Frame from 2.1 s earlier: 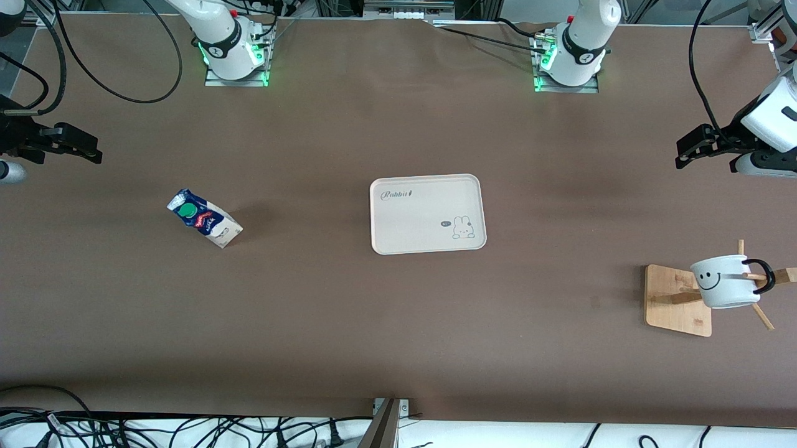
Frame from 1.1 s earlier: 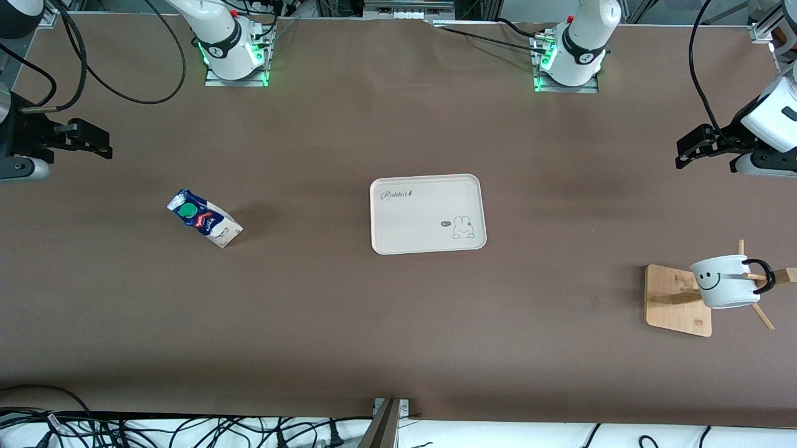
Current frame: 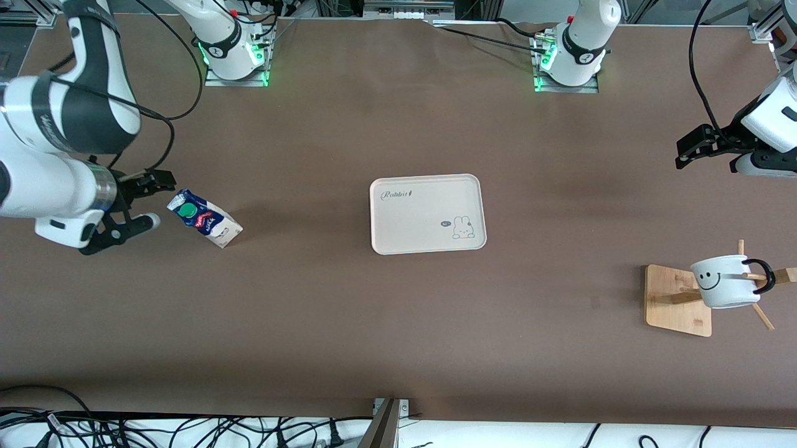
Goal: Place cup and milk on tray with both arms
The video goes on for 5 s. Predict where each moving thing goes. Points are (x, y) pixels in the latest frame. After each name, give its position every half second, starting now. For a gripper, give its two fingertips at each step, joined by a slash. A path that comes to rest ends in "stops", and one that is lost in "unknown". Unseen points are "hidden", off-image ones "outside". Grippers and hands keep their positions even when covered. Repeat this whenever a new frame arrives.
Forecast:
blue and white milk carton: (205, 219) (205, 219) (205, 219) (205, 219) (205, 219) (205, 219) (205, 220) (205, 221) (205, 221) (197, 205) (203, 185)
robot's right gripper: (128, 203)/(169, 186) (138, 218)/(174, 196) (146, 223)/(180, 200) (164, 225)/(194, 202) (171, 223)/(201, 201) (172, 225)/(201, 202) (173, 227)/(200, 205) (178, 224)/(199, 206) (190, 216)/(197, 210) (180, 193)/(182, 191) (184, 174)/(187, 172)

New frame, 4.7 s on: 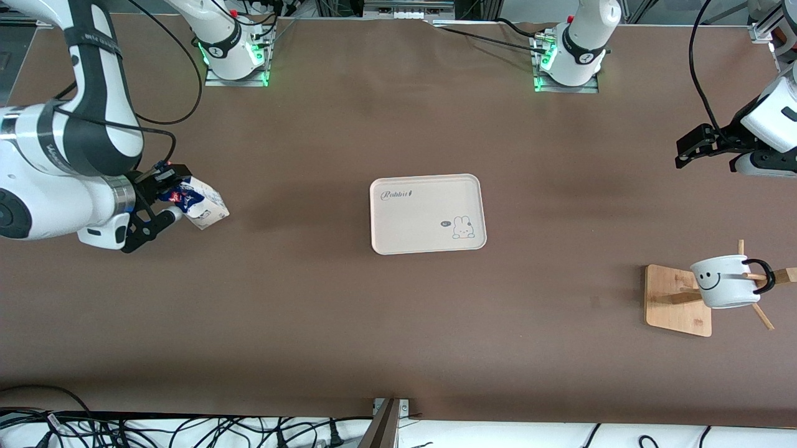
blue and white milk carton: (193, 198) (209, 178) (253, 165) (304, 158) (332, 166) (359, 175) (385, 186) (394, 208) (390, 211) (392, 204) (390, 203)
robot's right gripper: (177, 185)/(180, 183) (195, 165)/(199, 163) (245, 146)/(249, 146) (303, 140)/(307, 140) (320, 163)/(324, 163) (354, 159)/(358, 159) (392, 167)/(395, 167) (398, 189)/(401, 189) (385, 199)/(388, 198) (392, 190)/(396, 190) (391, 191)/(394, 191)

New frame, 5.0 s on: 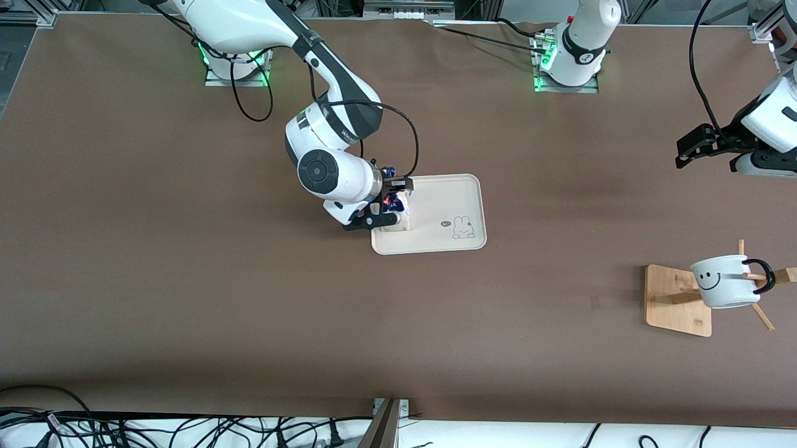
robot's left gripper: (679, 164)/(729, 168) (679, 164)/(729, 168) (679, 164)/(729, 168) (682, 180)/(730, 182) (701, 209)/(743, 206) (689, 229)/(723, 224) (694, 249)/(719, 242) (700, 268)/(721, 259) (696, 271)/(709, 266) (701, 271)/(703, 271) (686, 271)/(689, 271)
robot's right gripper: (392, 191)/(393, 191) (387, 192)/(399, 190) (374, 187)/(408, 182) (368, 167)/(404, 163) (314, 147)/(357, 142) (194, 158)/(243, 156) (133, 178)/(183, 177) (84, 196)/(135, 199) (71, 192)/(122, 197) (52, 191)/(103, 199) (49, 188)/(95, 197)

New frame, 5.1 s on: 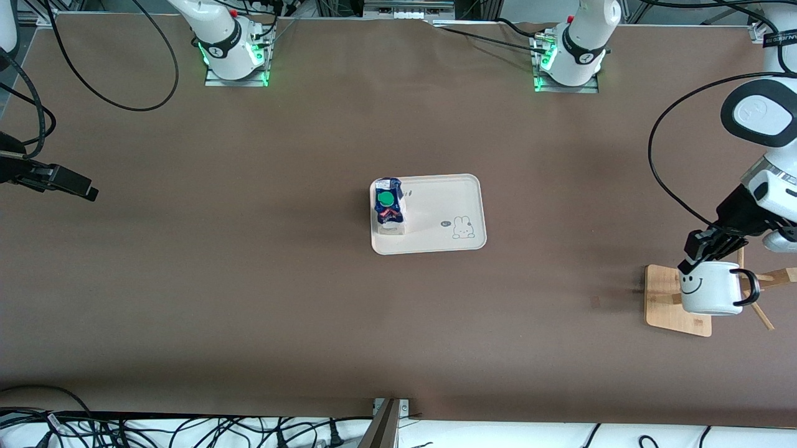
white smiley cup with black handle: (715, 287) (656, 277) (549, 221) hidden hidden (460, 208) stops
robot's left gripper: (683, 272)/(686, 272) (628, 257)/(632, 258) (532, 183)/(536, 184) (446, 164)/(450, 164) (449, 198)/(453, 197) (441, 200)/(447, 198) (432, 208)/(459, 200) (469, 209)/(508, 205) (590, 201)/(638, 206) (692, 162)/(748, 165) (679, 147)/(733, 154)
robot's right gripper: (48, 187)/(94, 196) (44, 182)/(92, 190) (59, 182)/(107, 189) (66, 181)/(116, 187) (63, 181)/(112, 188) (60, 181)/(109, 188) (60, 181)/(109, 188) stops

